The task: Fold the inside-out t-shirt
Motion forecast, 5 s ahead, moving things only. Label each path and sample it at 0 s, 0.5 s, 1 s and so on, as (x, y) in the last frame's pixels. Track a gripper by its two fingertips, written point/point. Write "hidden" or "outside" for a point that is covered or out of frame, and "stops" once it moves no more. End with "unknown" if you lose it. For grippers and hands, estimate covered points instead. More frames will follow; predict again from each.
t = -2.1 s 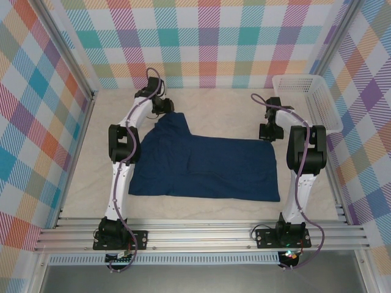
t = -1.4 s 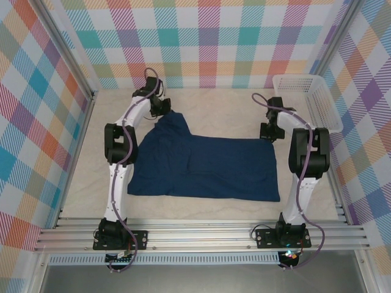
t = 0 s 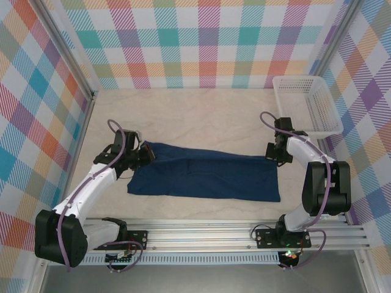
robot's left gripper: (152, 156)/(152, 156) (153, 174)/(153, 174) (154, 174)/(154, 174) (151, 178)/(157, 175) (145, 165)/(154, 160) (148, 159)/(156, 154) (152, 159)/(154, 158) (149, 159)/(155, 157) (152, 162)/(156, 161) (159, 160)/(159, 159) (174, 164)/(175, 164)
robot's right gripper: (275, 159)/(275, 159) (273, 164)/(277, 165) (250, 162)/(257, 163) (241, 161)/(249, 162) (185, 156)/(193, 153) (189, 157)/(197, 155) (192, 158)/(200, 156) (194, 158)/(202, 156) (194, 158)/(202, 156) (197, 157)/(205, 155) (209, 150)/(217, 149)

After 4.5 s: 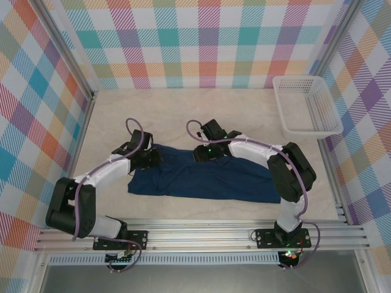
robot's left gripper: (159, 159)/(159, 159) (175, 165)/(175, 164) (177, 177)/(184, 175) (159, 177)/(168, 174) (163, 182)/(169, 181) (167, 183)/(167, 183) (161, 181)/(161, 181) (158, 181)/(158, 181) (164, 184)/(173, 184) (166, 184)/(166, 184) (157, 175)/(157, 175)
robot's right gripper: (198, 157)/(206, 155) (209, 150)/(217, 149) (210, 159)/(219, 157) (186, 179)/(192, 176) (182, 184)/(188, 182) (182, 183)/(184, 182) (186, 181)/(186, 181) (190, 184)/(190, 184) (189, 183)/(189, 183) (190, 183)/(190, 183) (193, 183)/(193, 183)

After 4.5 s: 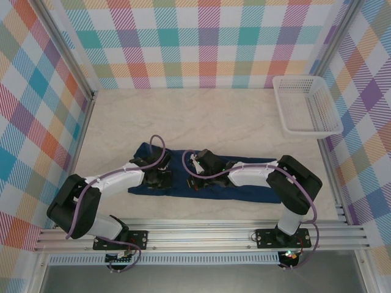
robot's left gripper: (166, 184)/(166, 184) (157, 175)/(157, 175) (167, 182)/(176, 182) (170, 181)/(172, 181) (164, 175)/(165, 175) (156, 172)/(156, 172) (152, 180)/(152, 180) (141, 176)/(153, 173) (142, 153)/(151, 147) (151, 145)/(151, 145) (150, 140)/(150, 140)
robot's right gripper: (190, 183)/(190, 183) (193, 183)/(193, 183) (192, 183)/(192, 183) (192, 184)/(192, 183) (192, 183)/(192, 182) (188, 182)/(189, 182) (192, 181)/(193, 180) (192, 181)/(198, 177) (203, 151)/(211, 150) (236, 162)/(243, 163) (252, 160)/(258, 162)

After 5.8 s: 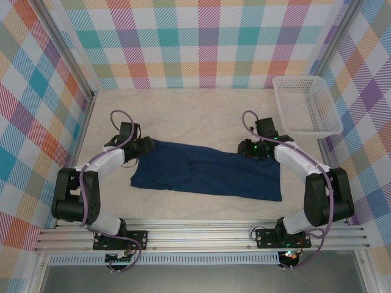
navy blue t-shirt: (202, 170) (202, 170) (203, 171) (205, 171) (196, 169) (177, 166) (183, 166) (195, 168) (205, 169) (207, 170) (208, 170)
robot's left gripper: (136, 151)/(149, 145) (136, 162)/(155, 156) (139, 163)/(157, 159) (150, 163)/(160, 162) (161, 163)/(161, 163) (128, 155)/(129, 154) (146, 141)/(147, 141) (193, 147)/(193, 147) (197, 151)/(198, 151) (208, 156)/(209, 156) (217, 161)/(218, 161)
robot's right gripper: (240, 151)/(248, 153) (225, 154)/(233, 155) (224, 153)/(232, 154) (224, 153)/(231, 154) (224, 153)/(231, 154) (227, 154)/(235, 154) (230, 154)/(238, 154) (232, 157)/(240, 158) (229, 163)/(237, 165) stops

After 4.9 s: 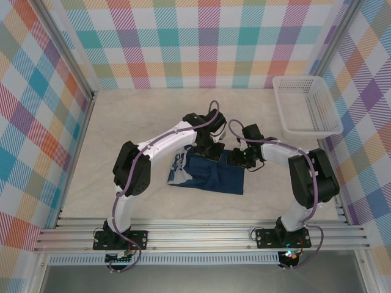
navy blue t-shirt: (208, 170) (208, 170) (208, 170) (208, 170) (208, 170) (209, 170) (211, 170) (211, 170) (213, 172) (217, 175) (218, 176)
robot's left gripper: (216, 160)/(216, 160) (226, 163)/(235, 163) (218, 158)/(234, 160) (170, 154)/(186, 151) (168, 159)/(185, 156) (173, 162)/(190, 162) (176, 164)/(193, 165) (177, 162)/(193, 163) (176, 164)/(193, 166) (176, 167)/(192, 169) (176, 167)/(192, 169)
robot's right gripper: (229, 162)/(236, 164) (243, 160)/(251, 162) (251, 160)/(261, 163) (220, 164)/(232, 162) (203, 154)/(217, 148) (233, 151)/(236, 150) (234, 150)/(247, 150) (220, 166)/(230, 165) (233, 173)/(233, 173) (242, 190)/(249, 192) (233, 175)/(241, 175)

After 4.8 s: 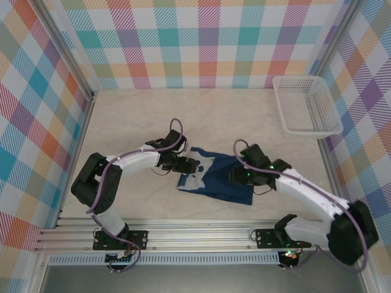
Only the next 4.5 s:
navy blue t-shirt: (218, 176) (218, 176) (219, 177) (221, 177) (221, 178) (216, 171) (210, 166) stops
robot's left gripper: (176, 167)/(192, 169) (176, 167)/(192, 169) (175, 169)/(192, 171) (177, 164)/(194, 167) (205, 168)/(219, 177) (195, 183)/(208, 191) (195, 157)/(207, 162) (196, 132)/(207, 135) (201, 131)/(206, 133) (200, 131)/(200, 131)
robot's right gripper: (233, 177)/(245, 178) (240, 177)/(240, 177) (252, 195)/(253, 196) (251, 167)/(260, 171) (246, 155)/(252, 158) (221, 139)/(226, 141) (215, 128)/(222, 130) (243, 143)/(251, 146) (240, 146)/(243, 147) (244, 140)/(244, 140)

